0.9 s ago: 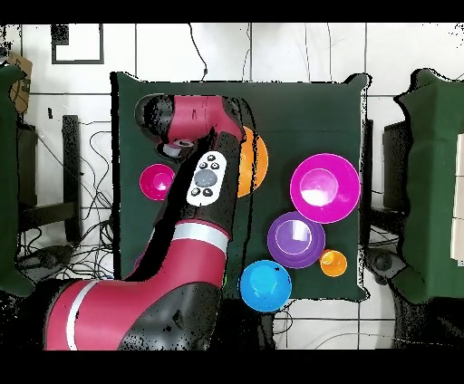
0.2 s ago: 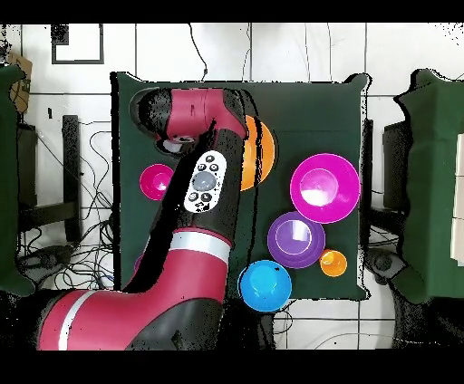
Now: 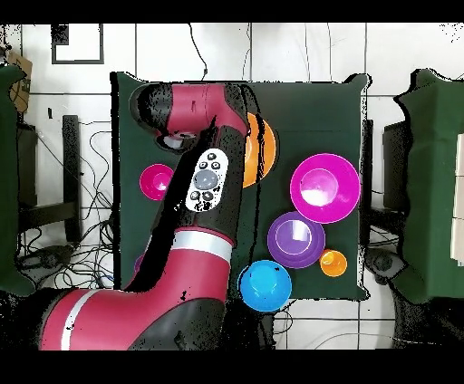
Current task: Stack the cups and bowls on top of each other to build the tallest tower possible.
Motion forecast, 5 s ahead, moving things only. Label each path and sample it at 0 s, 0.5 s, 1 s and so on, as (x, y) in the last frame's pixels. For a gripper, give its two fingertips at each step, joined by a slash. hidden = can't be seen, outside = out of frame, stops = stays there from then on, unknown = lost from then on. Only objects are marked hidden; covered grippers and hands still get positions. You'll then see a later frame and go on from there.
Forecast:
large orange bowl: (238, 149) (236, 143) (236, 149) (236, 159) (230, 155) (227, 148) (228, 145) (232, 145) (239, 143) (241, 140) (241, 140)
gripper: (208, 140)/(210, 141) (208, 136)/(209, 137) (209, 142)/(210, 143) (209, 146)/(211, 146) (206, 141)/(208, 141) (204, 135)/(205, 136) (205, 131)/(206, 131) (210, 127)/(211, 128) (216, 123)/(217, 124) stops

